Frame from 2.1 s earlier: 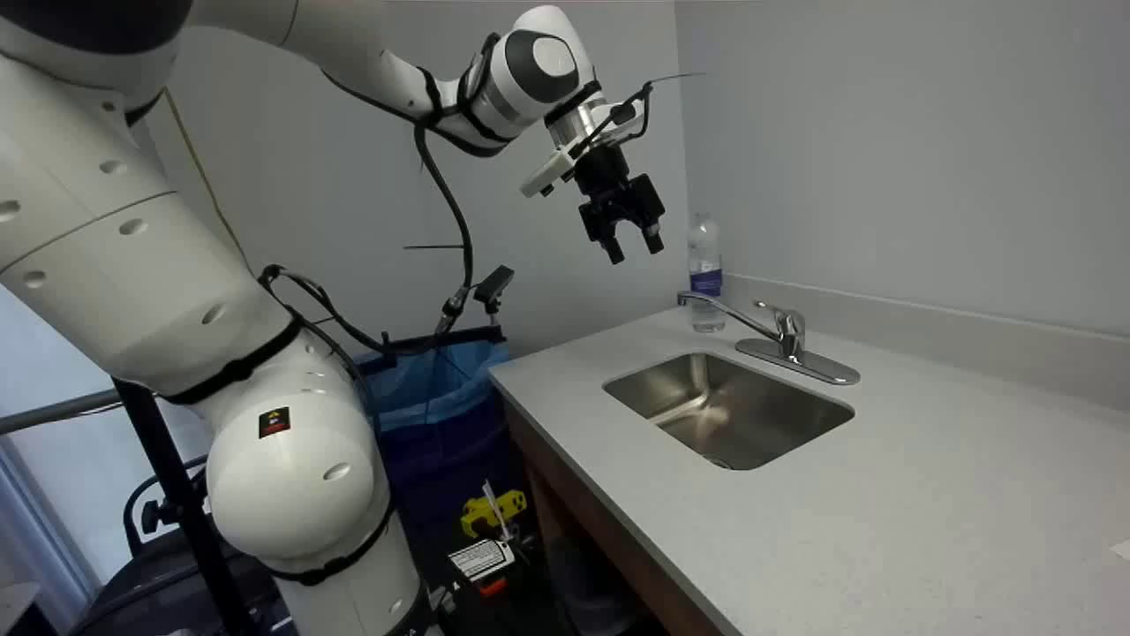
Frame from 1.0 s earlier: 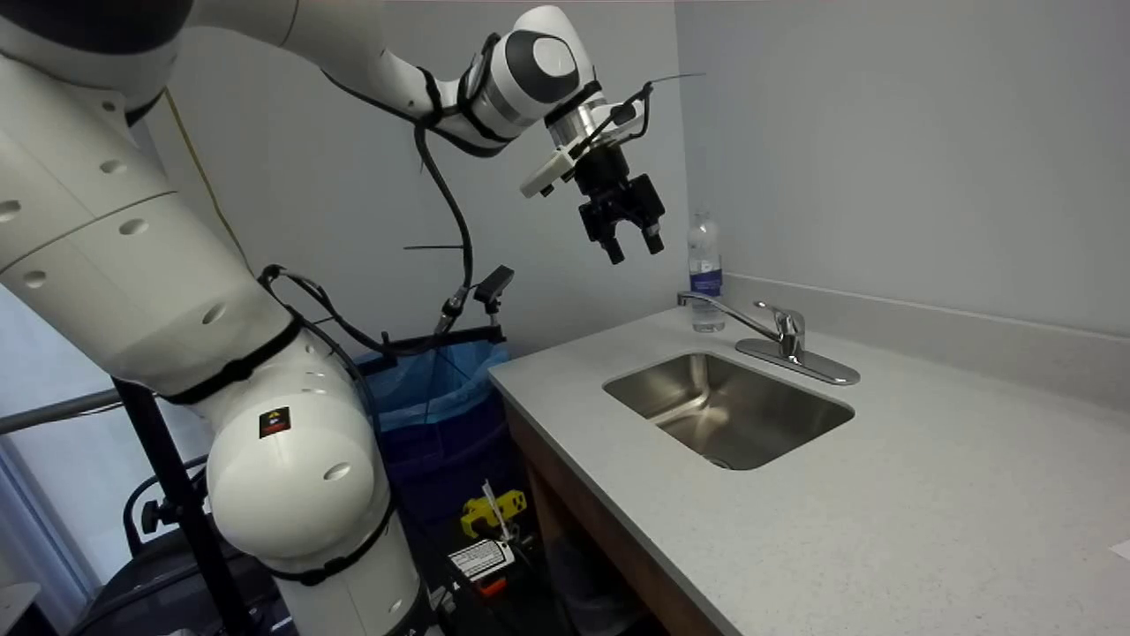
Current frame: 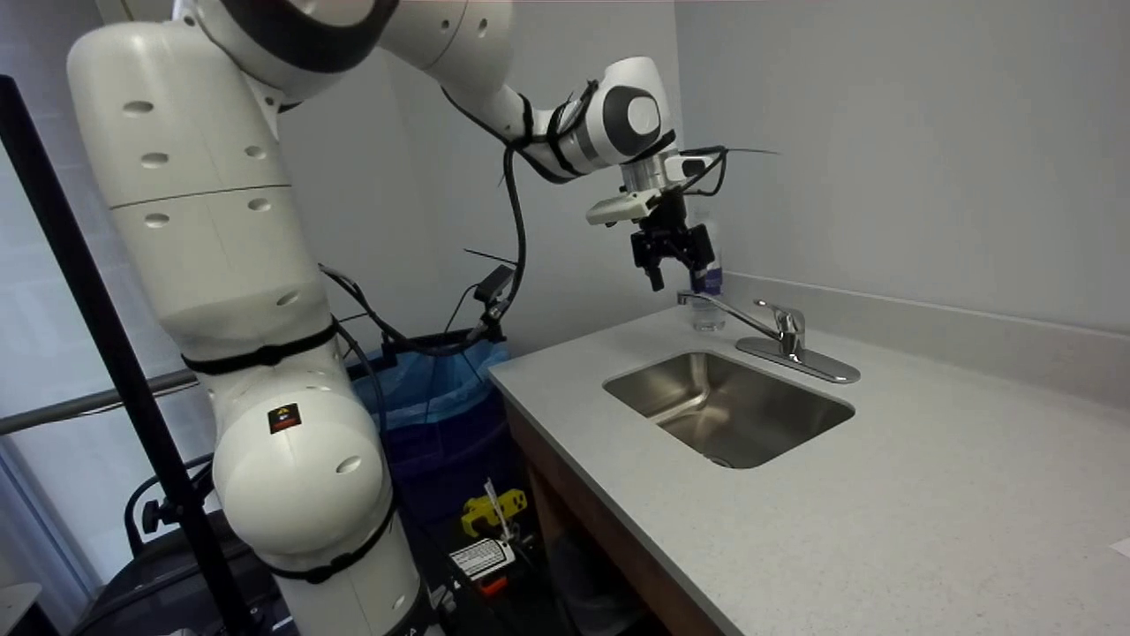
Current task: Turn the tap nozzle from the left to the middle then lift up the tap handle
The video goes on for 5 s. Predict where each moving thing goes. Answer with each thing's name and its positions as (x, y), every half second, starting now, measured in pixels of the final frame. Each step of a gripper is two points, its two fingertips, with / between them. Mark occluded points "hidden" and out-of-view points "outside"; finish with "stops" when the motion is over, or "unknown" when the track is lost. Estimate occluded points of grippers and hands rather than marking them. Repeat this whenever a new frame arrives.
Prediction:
gripper: (700, 292)/(661, 290) (687, 295)/(651, 289) (688, 294)/(653, 287) (702, 296)/(664, 289) (718, 286)/(680, 278) (704, 287)/(669, 276) (693, 297)/(659, 285) (690, 300)/(655, 288) (693, 310)/(656, 299) (713, 323)/(675, 314) (722, 326)/(684, 318)

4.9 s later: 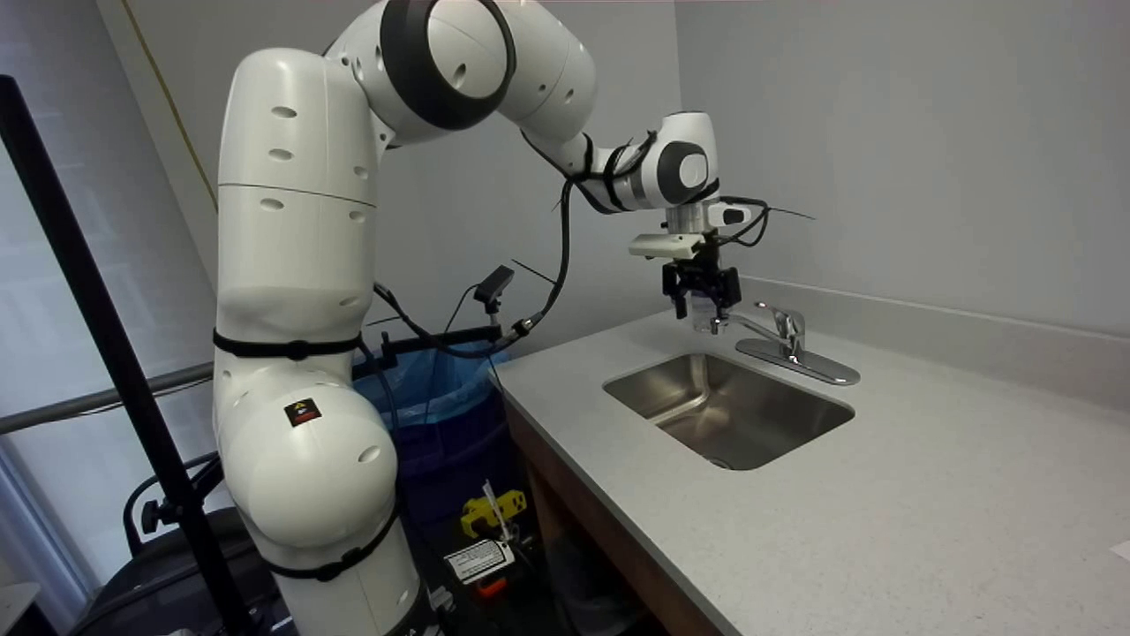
gripper: (722, 326)/(684, 318) (719, 319)/(682, 310) (745, 284)/(707, 276) (754, 281)/(716, 273) (746, 297)/(708, 290) (748, 325)/(711, 318) (761, 331)/(725, 324) (768, 321)/(732, 315) (762, 316)/(729, 308) (768, 305)/(737, 295) (779, 298)/(749, 287)

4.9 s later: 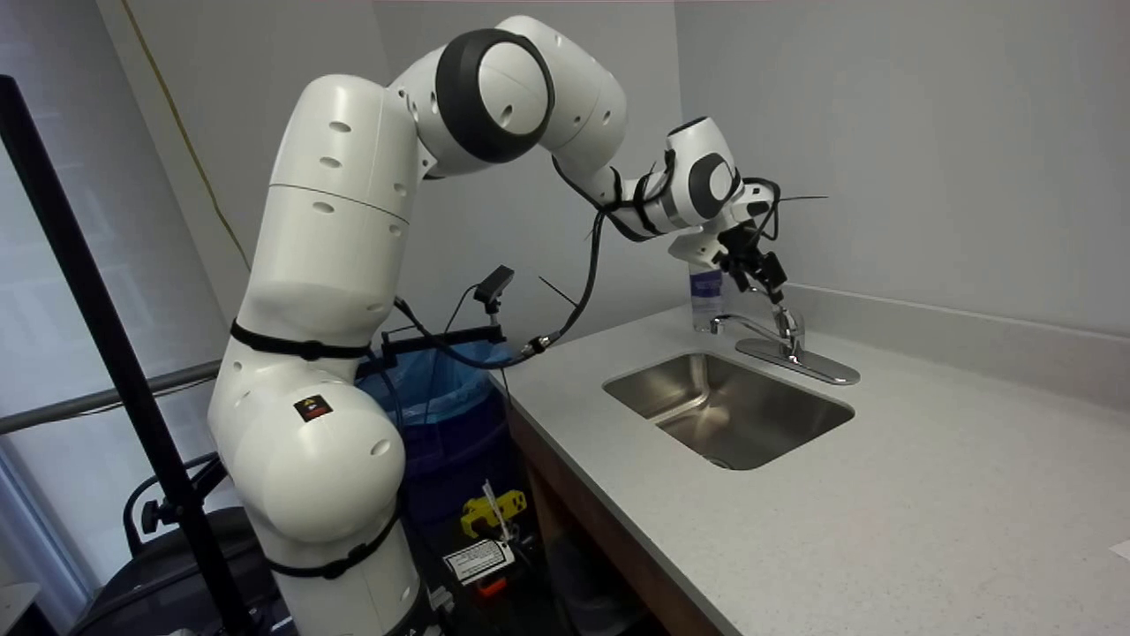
gripper: (776, 300)/(746, 290) (781, 293)/(751, 282) (778, 296)/(748, 288) (753, 301)/(724, 293) (744, 301)/(716, 292) (761, 289)/(730, 281) (770, 286)/(740, 278) (771, 286)/(742, 278) (765, 291)/(735, 282) (769, 285)/(737, 279) (787, 246)/(752, 241)

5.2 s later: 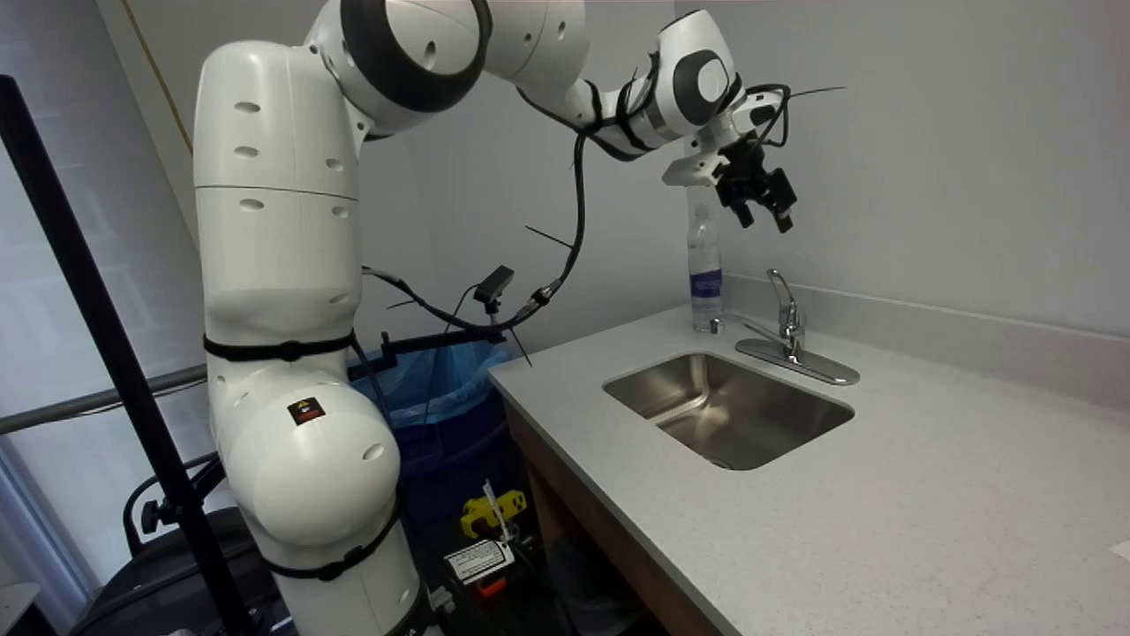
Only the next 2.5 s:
gripper: (786, 229)/(751, 225) (778, 207)/(741, 204) (770, 208)/(733, 205) stops

